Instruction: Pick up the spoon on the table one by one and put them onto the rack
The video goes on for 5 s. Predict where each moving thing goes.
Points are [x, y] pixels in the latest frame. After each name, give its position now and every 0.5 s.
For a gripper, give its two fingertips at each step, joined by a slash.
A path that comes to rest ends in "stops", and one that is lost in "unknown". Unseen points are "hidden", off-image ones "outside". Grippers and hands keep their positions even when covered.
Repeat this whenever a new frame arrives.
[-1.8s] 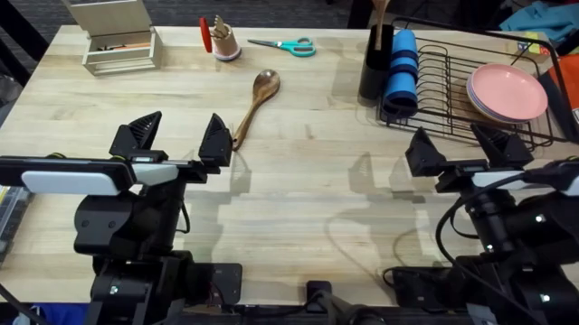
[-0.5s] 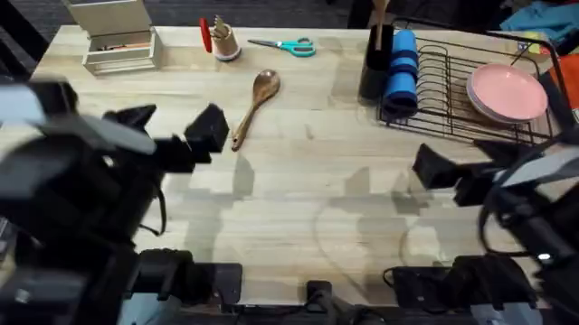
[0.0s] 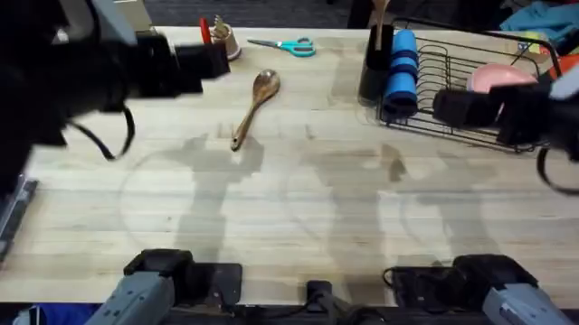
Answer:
wooden spoon: [257, 104] [257, 104] [257, 104] [257, 104] [257, 104] [257, 104] [257, 104] [257, 104] [255, 102] [259, 100] [283, 69]
robot's left gripper: [156, 60]/[212, 56] [161, 51]/[215, 46] [160, 47]/[215, 41] [183, 65]/[229, 60] [202, 75]/[243, 74] [232, 87]/[268, 95] [236, 92]/[270, 99] [239, 103]/[265, 109] [250, 106]/[253, 107] [254, 105]/[254, 105] [278, 73]/[279, 73]
robot's right gripper: [442, 91]/[496, 89] [427, 73]/[476, 73] stops

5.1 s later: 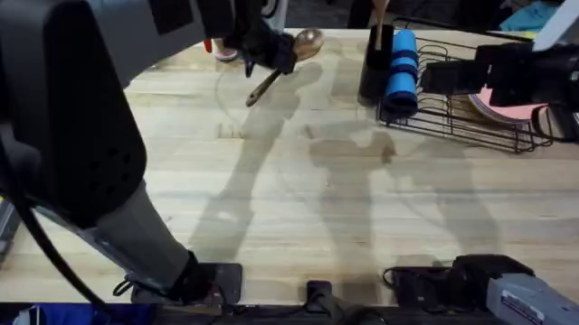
wooden spoon: [289, 61] [319, 22] [347, 17] [349, 12] [356, 19] [354, 18] [350, 13] [368, 14] [386, 15] [397, 12] [404, 16]
robot's left gripper: [285, 65]/[285, 65] [322, 17]/[322, 17] [355, 10]/[355, 10] [359, 3]/[359, 3] [361, 24]/[361, 24] [354, 22]/[354, 22] outside outside outside outside outside

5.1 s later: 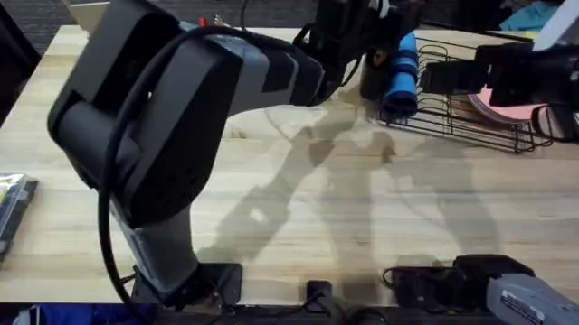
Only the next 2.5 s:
wooden spoon: [405, 17] [402, 29] [396, 30] [384, 30] [376, 31] [372, 32]
robot's left gripper: outside [395, 45]/[395, 45] [385, 52]/[396, 54] [383, 44]/[402, 47] [338, 24]/[363, 31] [254, 50]/[300, 57]

